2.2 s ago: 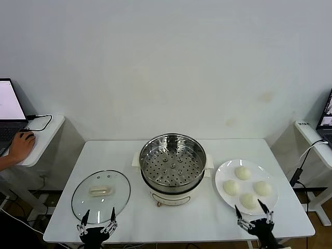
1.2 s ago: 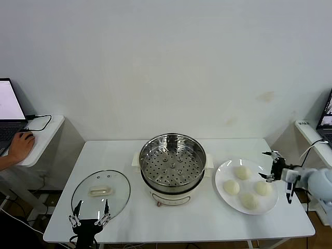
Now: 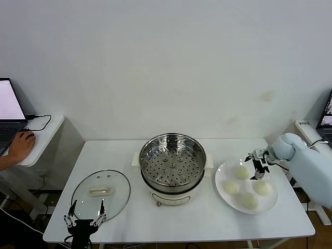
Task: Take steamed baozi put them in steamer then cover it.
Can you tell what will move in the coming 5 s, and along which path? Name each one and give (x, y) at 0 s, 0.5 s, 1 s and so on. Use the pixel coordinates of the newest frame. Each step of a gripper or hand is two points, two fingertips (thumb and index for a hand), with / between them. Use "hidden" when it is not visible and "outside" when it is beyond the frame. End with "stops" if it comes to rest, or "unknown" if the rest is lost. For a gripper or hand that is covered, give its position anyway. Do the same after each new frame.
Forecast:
white baozi: (243, 173) (243, 173) (243, 172) (243, 170) (246, 161) (222, 129) (204, 137) (186, 145) (172, 152) stops
robot's left gripper: (76, 200)/(102, 200) (76, 200)/(101, 200) (75, 200)/(101, 199) (73, 199)/(99, 198) (74, 197)/(100, 197) (71, 193)/(98, 193) (69, 194)/(96, 194) (68, 194)/(95, 193) (69, 193)/(96, 192) (68, 188)/(95, 188) (70, 185)/(97, 186)
robot's right gripper: (245, 163)/(249, 180) (243, 166)/(248, 183) (241, 167)/(245, 181) (242, 167)/(245, 178) (243, 150)/(247, 161) (209, 123)/(214, 134) (173, 138)/(182, 148) (168, 148)/(179, 154) (165, 147)/(181, 155) (182, 129)/(196, 144) (225, 143)/(234, 163)

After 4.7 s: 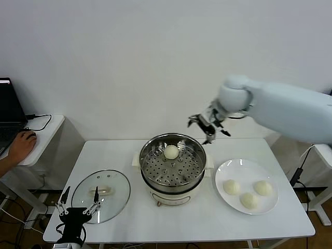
white baozi: (231, 187) (231, 187) (231, 187) (231, 187) (231, 186) (233, 184) (233, 167) (210, 146) (172, 150) (160, 158) (153, 163)
robot's left gripper: (69, 187)/(96, 187) (70, 185)/(97, 186) (67, 185)/(95, 186) (66, 187)/(93, 187) (66, 188)/(93, 188) (66, 187)/(93, 187) (67, 185)/(94, 185) (67, 181)/(94, 182) (64, 181)/(92, 181) stops
robot's right gripper: (201, 130)/(212, 148) (235, 154)/(242, 175) (241, 174)/(248, 194) (235, 176)/(240, 194) (228, 179)/(232, 195) (230, 180)/(233, 192) (234, 160)/(237, 173) (203, 136)/(206, 150) (167, 147)/(169, 161) (153, 156)/(154, 170) (157, 148)/(159, 167)

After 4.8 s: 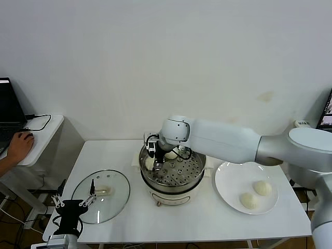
white baozi: (249, 201) (249, 201) (249, 201) (249, 201) (249, 201) (249, 200) (250, 200) (233, 185) (211, 166) (189, 148) (175, 164)
robot's right gripper: (153, 154)/(154, 171) (179, 140)/(183, 159) (234, 156)/(242, 177) (256, 183)/(265, 204) (252, 191)/(260, 211) (249, 191)/(256, 211) (248, 194)/(253, 208) (250, 179)/(253, 192) (226, 136)/(229, 150) (184, 145)/(192, 157) (165, 165)/(177, 174)

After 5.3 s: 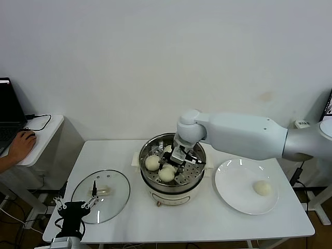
white baozi: (262, 188) (262, 188) (262, 188) (262, 188) (262, 188) (262, 188) (262, 187) (263, 184) (252, 166) (218, 147) (196, 148)
robot's left gripper: (66, 181)/(94, 181) (67, 180)/(94, 180) (67, 177)/(95, 178) (71, 176)/(98, 178) (71, 178)/(98, 180) (71, 179)/(97, 180) (70, 179)/(97, 181) (70, 179)/(97, 181) (71, 178)/(98, 179) stops
robot's right gripper: (162, 172)/(175, 178) (163, 168)/(182, 177) (188, 143)/(203, 159) (239, 152)/(246, 172) (263, 171)/(268, 191) (265, 179)/(270, 198) (263, 180)/(266, 196) (263, 180)/(266, 193) (256, 162)/(258, 175) (216, 135)/(217, 150) (188, 141)/(188, 155)

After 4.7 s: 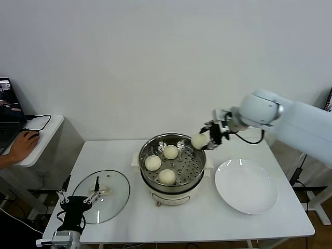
white baozi: (200, 141) (193, 152) (186, 163) stops
human hand: (17, 136)/(27, 131) (17, 136)/(27, 131) (17, 136)/(27, 130) (15, 137)/(25, 131) (15, 137)/(24, 132) (13, 137)/(21, 132) stops
robot's left gripper: (70, 175)/(97, 177) (70, 176)/(97, 177) (69, 175)/(96, 177) (70, 175)/(97, 176) (72, 176)/(98, 177) (72, 179)/(98, 181) (80, 181)/(98, 192) (92, 187)/(97, 200) (93, 183)/(95, 196) (95, 175)/(97, 187) (97, 172)/(101, 183)
robot's right gripper: (200, 135)/(201, 149) (187, 147)/(187, 161) (189, 157)/(188, 170) (190, 146)/(188, 165) (191, 131)/(181, 149) (222, 138)/(203, 149) (270, 171)/(247, 174) (288, 190)/(263, 190) (291, 201)/(266, 200) (293, 204)/(268, 203) (294, 206)/(269, 205)

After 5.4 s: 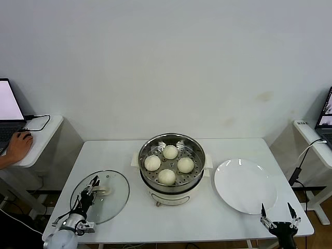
glass lid with cream handle: (101, 197) (95, 193) (88, 174) (110, 156) (141, 154) (160, 155) (172, 157) (172, 158) stops
robot's left gripper: (98, 176)/(100, 181) (94, 176)/(95, 177) (82, 154)/(83, 155) (103, 134)/(104, 135) (142, 131)/(143, 133) (166, 132)/(166, 134) (173, 134)/(173, 136) (174, 137)/(174, 138) (173, 139)/(173, 140) (172, 135)/(172, 144) (156, 144)/(162, 160)
robot's right gripper: (291, 205)/(266, 205) (288, 205)/(263, 205) (282, 204)/(258, 205) (278, 203)/(254, 204) (270, 204)/(247, 205) (269, 203)/(246, 205) (269, 203)/(246, 204) (268, 204)/(245, 205) (268, 204)/(245, 206) (267, 205)/(244, 207) (266, 206)/(243, 208)

